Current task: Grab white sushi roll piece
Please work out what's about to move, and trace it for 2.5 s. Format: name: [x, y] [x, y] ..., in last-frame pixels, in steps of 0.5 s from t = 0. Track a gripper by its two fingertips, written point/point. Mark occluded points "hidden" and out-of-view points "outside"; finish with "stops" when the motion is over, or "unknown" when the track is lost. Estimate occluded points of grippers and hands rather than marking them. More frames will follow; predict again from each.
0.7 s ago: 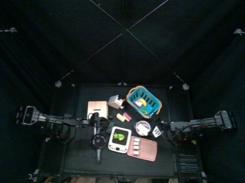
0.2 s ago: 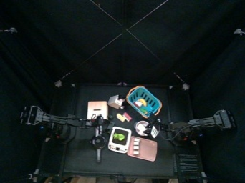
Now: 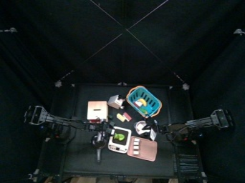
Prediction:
robot's left gripper: [115, 129]/[114, 137] [117, 129]/[115, 138] [114, 128]/[113, 137] [111, 127]/[110, 136] stops
robot's right gripper: [141, 136]/[142, 129] [137, 143]/[139, 135] [135, 142]/[136, 135] stops

